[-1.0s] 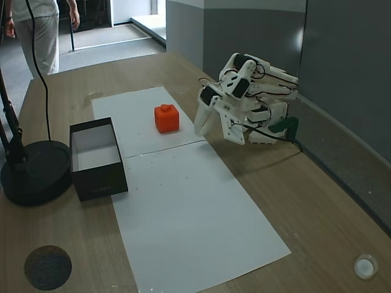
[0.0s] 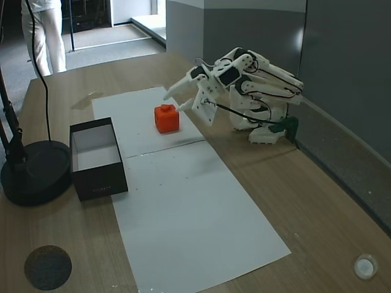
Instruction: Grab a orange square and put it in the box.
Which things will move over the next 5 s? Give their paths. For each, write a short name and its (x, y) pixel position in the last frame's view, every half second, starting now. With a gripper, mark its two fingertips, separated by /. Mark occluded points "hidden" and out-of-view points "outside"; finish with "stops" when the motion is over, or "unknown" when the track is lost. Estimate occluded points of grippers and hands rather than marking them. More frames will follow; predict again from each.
orange block: (167, 118) (167, 118) (167, 118) (165, 118) (161, 113) (133, 72) (103, 107) (92, 147) (91, 156) stops
white robot gripper: (164, 100)/(177, 110) (156, 59)/(181, 86) (145, 102)/(177, 114) (147, 113)/(173, 119) (148, 111)/(170, 115) (120, 67)/(145, 73) (91, 105)/(116, 109) (86, 125)/(115, 128) (152, 43)/(163, 48) (188, 36)/(191, 41) (206, 50)/(208, 54)

